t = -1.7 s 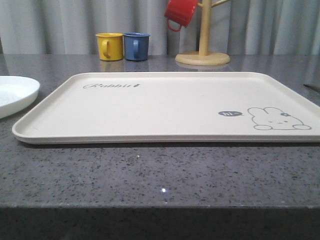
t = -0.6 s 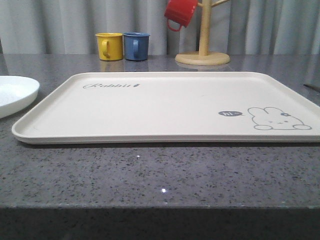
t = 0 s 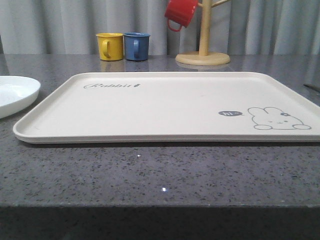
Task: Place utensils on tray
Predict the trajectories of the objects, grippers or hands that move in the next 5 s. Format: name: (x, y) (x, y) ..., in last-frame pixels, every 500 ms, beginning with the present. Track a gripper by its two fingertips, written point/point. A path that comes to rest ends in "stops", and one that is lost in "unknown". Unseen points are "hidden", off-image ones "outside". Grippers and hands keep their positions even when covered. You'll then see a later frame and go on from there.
white plate: (15, 95) (15, 95) (15, 95) (15, 95) (15, 95) (12, 95) (6, 86) (43, 52) (117, 62) (135, 91) (135, 97)
robot's left gripper: outside outside outside outside outside outside outside (57, 11)/(58, 11) (168, 58)/(168, 58) (177, 88)/(178, 89) (178, 103)/(179, 104)

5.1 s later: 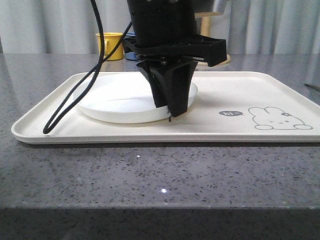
robot's left gripper: (177, 104)/(180, 105) (183, 70)/(209, 74) (104, 21)/(112, 22) outside outside outside stops

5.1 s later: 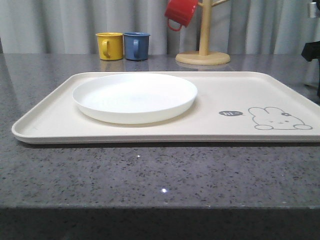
metal fork: (313, 88) (313, 83) (291, 69) (258, 83) (230, 106) stops
robot's right gripper: outside outside (311, 48)/(317, 48) (233, 76)/(238, 77) (221, 95)/(226, 96) (209, 91)/(231, 95) (270, 29)/(299, 27) outside outside outside outside

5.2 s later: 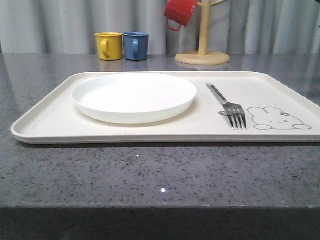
pair of metal chopsticks: hidden (273, 67) (268, 88) (264, 108) stops
robot's right gripper: outside (269, 62)/(279, 63) (259, 92)/(269, 92) (260, 101)/(270, 101) (252, 97)/(278, 98) (282, 48)/(309, 47) outside outside outside outside outside

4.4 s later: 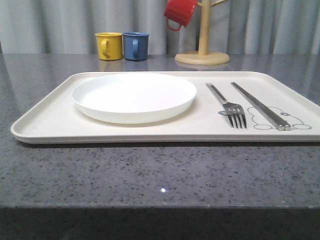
metal spoon: hidden hidden (303, 58) (294, 92) (292, 103) (292, 109) stops
robot's right gripper: outside outside (286, 43)/(291, 43) (272, 76)/(278, 76) (270, 87)/(275, 87) (273, 95)/(278, 95) (260, 87)/(282, 87) (279, 12)/(287, 12) outside outside outside

